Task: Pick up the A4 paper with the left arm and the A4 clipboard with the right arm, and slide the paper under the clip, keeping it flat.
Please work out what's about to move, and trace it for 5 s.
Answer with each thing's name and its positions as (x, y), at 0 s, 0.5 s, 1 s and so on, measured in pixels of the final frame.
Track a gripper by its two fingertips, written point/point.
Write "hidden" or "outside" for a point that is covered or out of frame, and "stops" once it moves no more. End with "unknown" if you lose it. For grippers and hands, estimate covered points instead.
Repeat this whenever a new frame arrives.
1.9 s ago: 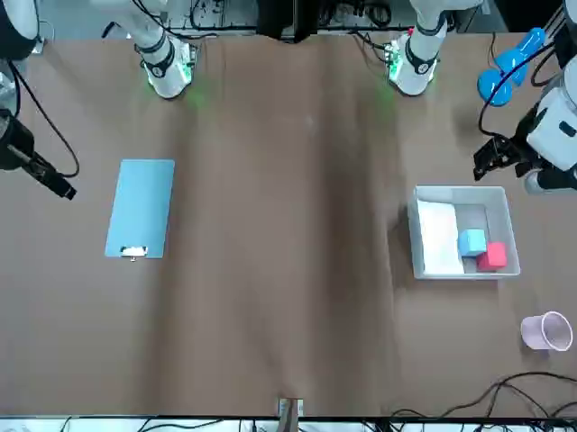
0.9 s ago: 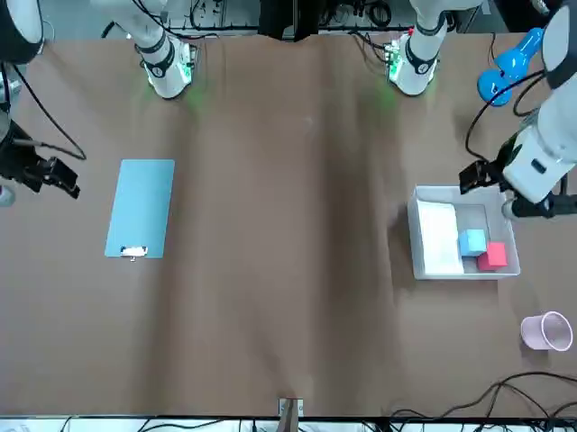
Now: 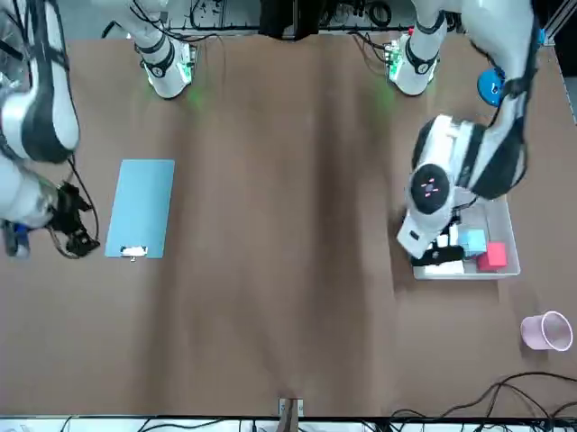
blue clipboard: (141, 209) (141, 209) (141, 209) (141, 209) (141, 209) (140, 211) (139, 212) (139, 212) (125, 202) (139, 209) (192, 208)
white paper sheet: (440, 238) (440, 238) (440, 238) (440, 238) (442, 236) (445, 230) (455, 225) (470, 220) (481, 216) (477, 216) (465, 222)
left gripper: (84, 254)/(98, 243) (104, 273)/(115, 265) (117, 276)/(126, 268) (123, 275)/(132, 263) (127, 271)/(134, 259) (130, 266)/(135, 259) (132, 264)/(135, 259) (132, 263)/(135, 258) (129, 259)/(133, 254) (142, 270)/(145, 265) (196, 269)/(200, 263)
right gripper: (433, 226)/(444, 220) (424, 230)/(437, 223) (425, 230)/(438, 223) (429, 228)/(436, 224) (435, 226)/(438, 224) (441, 224)/(444, 221) (450, 222)/(453, 219) (463, 219)/(465, 216) (480, 218)/(482, 215) (488, 219)/(490, 216) (476, 216)/(476, 213)

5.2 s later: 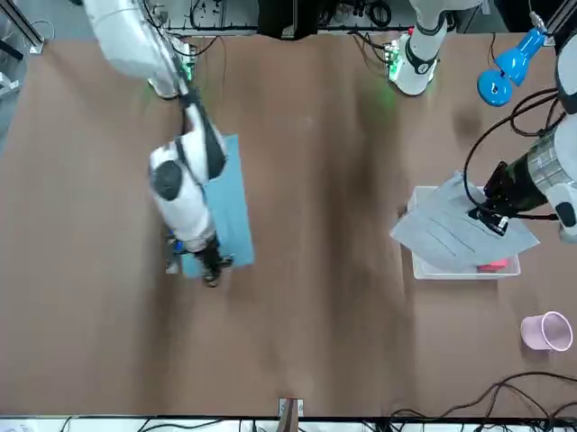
blue clipboard: (213, 207) (258, 207) (284, 208) (295, 210) (296, 220) stops
white paper sheet: (461, 225) (464, 219) (464, 219) (463, 219) (459, 219) (450, 218) (419, 219) (379, 214) (350, 211) (339, 212) (324, 213)
left gripper: (218, 268)/(222, 263) (266, 265)/(270, 259) (291, 263)/(294, 258) (300, 264)/(302, 258) (298, 278)/(299, 267) (288, 288)/(289, 276) (250, 294)/(256, 286) (176, 278)/(183, 269) (119, 235)/(123, 225) (68, 189)/(72, 179) (66, 190)/(70, 180)
right gripper: (472, 215)/(470, 212) (473, 213)/(471, 209) (472, 212)/(471, 209) (472, 212)/(470, 209) (468, 212)/(466, 209) (459, 212)/(457, 208) (425, 213)/(423, 209) (385, 216)/(386, 213) (358, 217)/(362, 215) (344, 215)/(349, 214) (329, 212)/(333, 211)

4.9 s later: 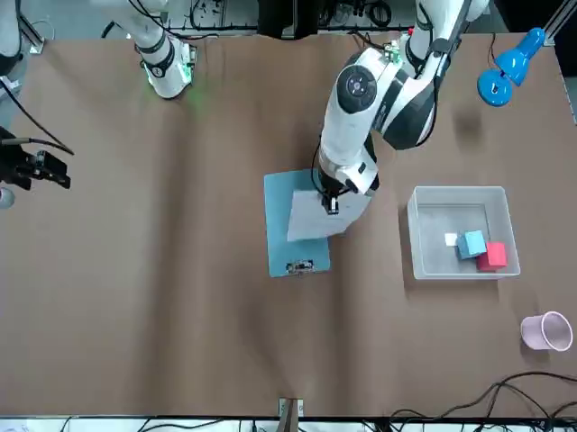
white paper sheet: (325, 213) (318, 214) (312, 214) (315, 224) (306, 219) (301, 213) (298, 207) (297, 210) (298, 215) (300, 220) (298, 223)
left gripper: (67, 188)/(70, 178) (63, 197)/(67, 187) (58, 198)/(62, 188) stops
right gripper: (331, 213)/(335, 212) (320, 208)/(324, 207) (314, 203)/(318, 203) (313, 209)/(316, 208) (302, 201)/(306, 200) (296, 188)/(300, 188) (292, 176)/(296, 176) (292, 179)/(296, 179) (295, 189)/(298, 189) (298, 197)/(302, 197) (296, 201)/(299, 201)

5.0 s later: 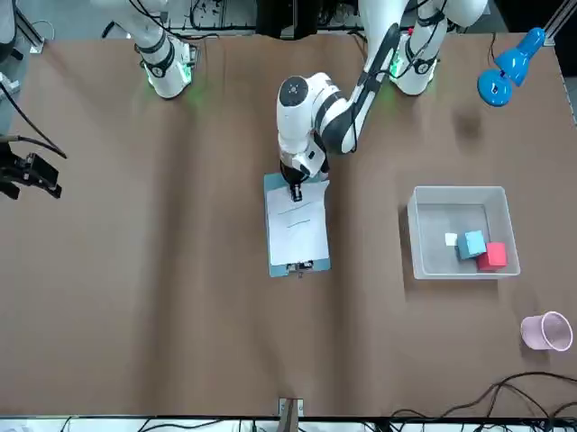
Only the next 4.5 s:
white paper sheet: (298, 223) (297, 224) (296, 220) (296, 216) stops
right gripper: (296, 201)/(299, 201) (295, 203)/(298, 203) (310, 206)/(313, 204) (324, 209)/(328, 205) (339, 212)/(343, 206) (386, 221)/(394, 218) (415, 214)/(409, 208) (464, 204)/(460, 193) (472, 196)/(468, 185) (470, 188)/(467, 178)

